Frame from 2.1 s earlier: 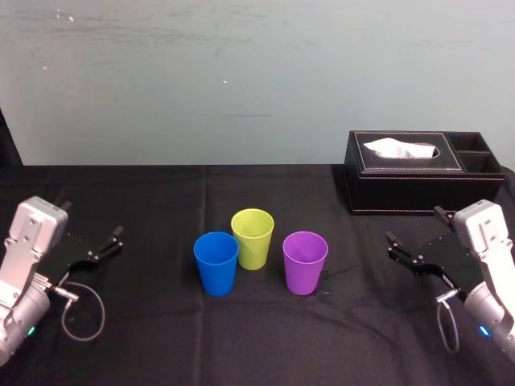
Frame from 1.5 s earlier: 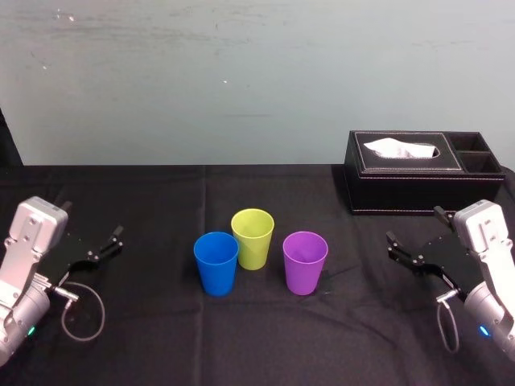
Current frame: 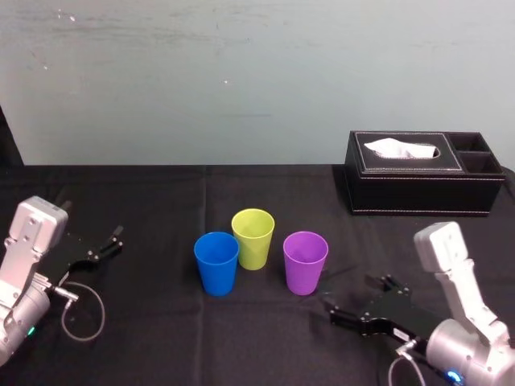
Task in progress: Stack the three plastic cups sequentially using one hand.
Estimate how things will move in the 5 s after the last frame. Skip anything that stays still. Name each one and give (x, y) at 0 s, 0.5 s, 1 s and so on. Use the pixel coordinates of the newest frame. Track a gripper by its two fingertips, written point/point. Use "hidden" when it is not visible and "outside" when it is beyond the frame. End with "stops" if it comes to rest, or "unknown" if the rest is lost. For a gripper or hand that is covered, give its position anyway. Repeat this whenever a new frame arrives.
robot's right gripper: (325, 301)/(364, 278) (302, 296)/(339, 273) (290, 283)/(327, 261) (284, 272)/(320, 251) (277, 271)/(313, 250) (277, 271)/(313, 250) (277, 271)/(314, 249) (281, 265)/(319, 245) (277, 265)/(315, 247) (272, 265)/(310, 247) (273, 266)/(310, 248)

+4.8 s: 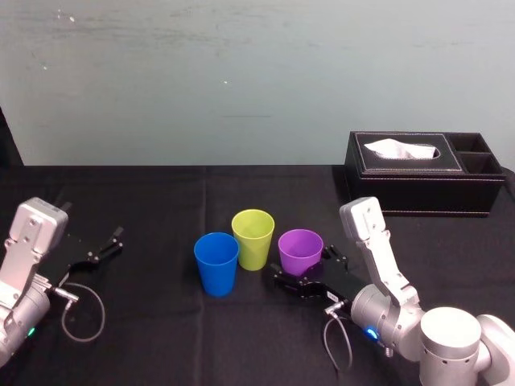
purple plastic cup: (300, 260) (301, 258) (301, 258) (305, 216) (279, 194) (259, 185) (254, 192) (253, 199) (253, 204) (253, 216) (253, 232)
robot's right gripper: (273, 266)/(311, 248) (277, 263)/(306, 249) (278, 261)/(306, 248) (280, 217)/(309, 202) (255, 188)/(283, 174) (231, 189)/(257, 173) (230, 197)/(254, 181) (230, 205)/(254, 188) (230, 211)/(254, 194) (227, 213)/(258, 191) (229, 209)/(263, 185)

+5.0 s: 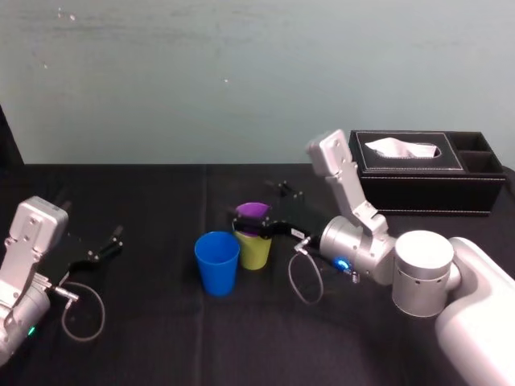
robot's right gripper: (229, 209)/(263, 185) (256, 201)/(293, 177) (270, 273)/(307, 244) (245, 305)/(282, 273) (224, 301)/(261, 272) (208, 299)/(246, 271) (201, 297)/(239, 269) (200, 291)/(238, 264) (198, 286)/(236, 259) stops

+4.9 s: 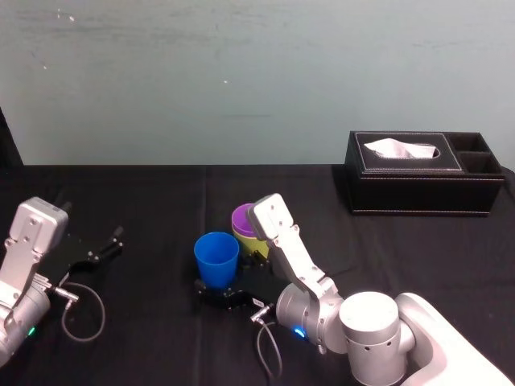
blue plastic cup: (216, 263) (216, 263) (216, 263) (216, 263) (218, 261) (215, 255) (208, 247) (200, 239) (223, 199) (252, 189) (266, 193)
robot's right gripper: (197, 283)/(235, 257) (200, 281)/(238, 257) (200, 280)/(239, 256) (200, 279)/(239, 256) (203, 277)/(234, 258) (206, 275)/(232, 259) (189, 280)/(215, 260) (188, 258)/(214, 235) (211, 218)/(237, 195) (240, 205)/(266, 185) (253, 208)/(278, 190)

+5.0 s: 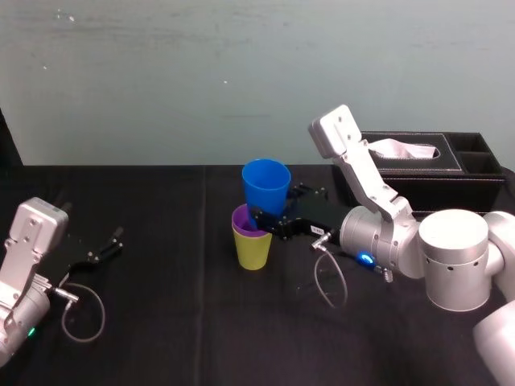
blue plastic cup: (266, 193) (262, 194) (258, 195) (255, 196) (257, 199) (256, 204) (255, 211) (253, 228) stops
robot's right gripper: (253, 208)/(278, 190) (250, 206)/(276, 189) (245, 210)/(271, 192) (242, 210)/(267, 193) (245, 213)/(270, 196) (242, 221)/(267, 204) (242, 222)/(268, 204) (237, 226)/(273, 201) (243, 207)/(282, 184) (308, 200)/(354, 189) (315, 219)/(363, 213)

